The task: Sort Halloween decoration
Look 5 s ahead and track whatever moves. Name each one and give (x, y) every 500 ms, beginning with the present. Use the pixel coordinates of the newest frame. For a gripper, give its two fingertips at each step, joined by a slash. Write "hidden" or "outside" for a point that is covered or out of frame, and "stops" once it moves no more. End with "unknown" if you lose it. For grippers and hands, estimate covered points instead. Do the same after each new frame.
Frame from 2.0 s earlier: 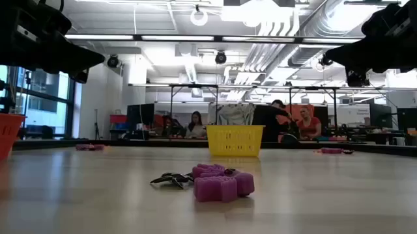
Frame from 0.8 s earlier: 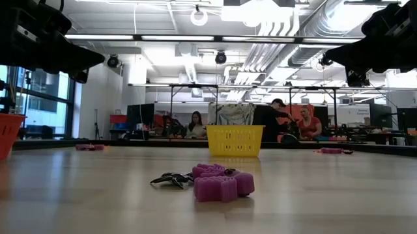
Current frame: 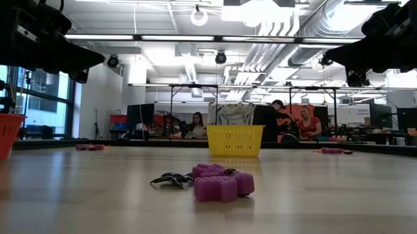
flat purple toy: (330, 151) (330, 151) (330, 151) (330, 151) (330, 151) (330, 151) (330, 151) (327, 151) (323, 148) (315, 137) (282, 93)
robot's left gripper: (104, 60)/(104, 60) (104, 60)/(104, 60) (104, 60)/(104, 60) (104, 60)/(104, 60) (104, 60)/(104, 60) (104, 60)/(104, 60) (104, 60)/(104, 60) (104, 59)/(104, 59) (104, 59)/(104, 59) (106, 37)/(106, 37) (113, 32)/(113, 32)
robot's right gripper: (326, 57)/(326, 57) (326, 57)/(326, 57) (324, 55)/(324, 55) (331, 15)/(331, 15) (317, 62)/(323, 67) (324, 122)/(339, 123) (323, 146)/(337, 145) (316, 151)/(330, 151) (319, 155)/(328, 154) (320, 144)/(321, 144) (285, 96)/(286, 96)

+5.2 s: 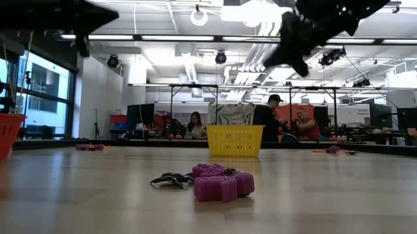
flat purple toy: (262, 68) hidden hidden hidden hidden hidden (233, 95) (235, 136) (235, 147) (234, 150) (232, 150)
robot's left gripper: (122, 13)/(122, 13) outside outside outside outside outside outside stops
robot's right gripper: (263, 62)/(263, 62) outside outside outside outside outside (238, 98)/(238, 98) (240, 143)/(240, 143) (239, 144)/(239, 144) (239, 151)/(239, 151) (236, 152)/(236, 151)

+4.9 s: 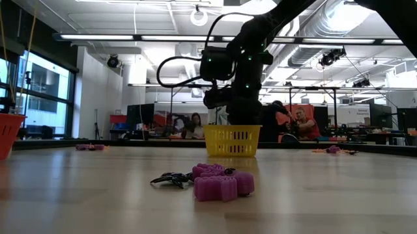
robot's left gripper: outside outside outside outside outside outside (117, 89)/(119, 88) (103, 131)/(101, 132) (101, 143)/(96, 143) (107, 144)/(104, 146) (109, 145)/(108, 145)
robot's right gripper: (236, 152)/(236, 151) (228, 133)/(228, 133) (246, 76)/(245, 83) outside outside outside outside outside stops

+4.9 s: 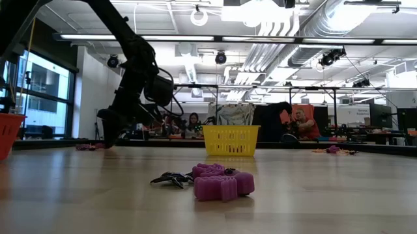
flat purple toy: (98, 146) (93, 146) (91, 146) (87, 147) (91, 148) (93, 148) (96, 147) hidden hidden hidden hidden
purple toy hand: (83, 147) (83, 147) (83, 147) (79, 146) (74, 146) stops
robot's left gripper: (109, 145)/(108, 146) (109, 138)/(108, 139) (105, 138)/(109, 141) (83, 144)/(90, 148) (91, 146)/(101, 149) (90, 149)/(99, 151) (97, 149)/(98, 149) (158, 73)/(158, 73) outside outside outside

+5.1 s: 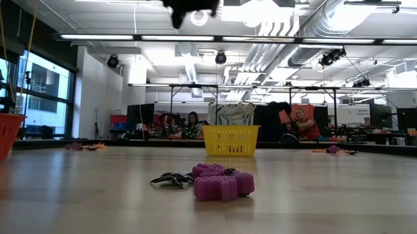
yellow plastic basket: (231, 140) (231, 140) (231, 140) (223, 136) (221, 138) stops
flat purple toy: (231, 150) (231, 150) (231, 150) (223, 147) (221, 148) stops
flat purple toy: hidden hidden (229, 138) (217, 147) stops
robot's left gripper: (218, 8)/(218, 7) (233, 110)/(234, 110) (234, 135)/(235, 135) (227, 145)/(227, 145) (224, 144)/(226, 145) (222, 106)/(226, 105) outside outside outside stops
robot's right gripper: outside outside outside outside outside outside outside outside outside outside (185, 26)/(174, 58)

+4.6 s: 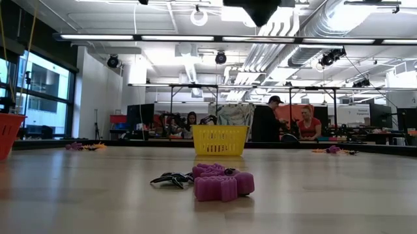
flat purple toy: (224, 187) (224, 187) (224, 187) (224, 188) (224, 189) (294, 157) (341, 111) hidden hidden hidden hidden
robot's right gripper: outside/(228, 8) (181, 58)/(171, 83) (269, 158)/(229, 161) (255, 221)/(213, 205) (248, 225)/(238, 219) (296, 154)/(294, 154) (355, 105)/(355, 105) (260, 33)/(260, 34) outside outside outside

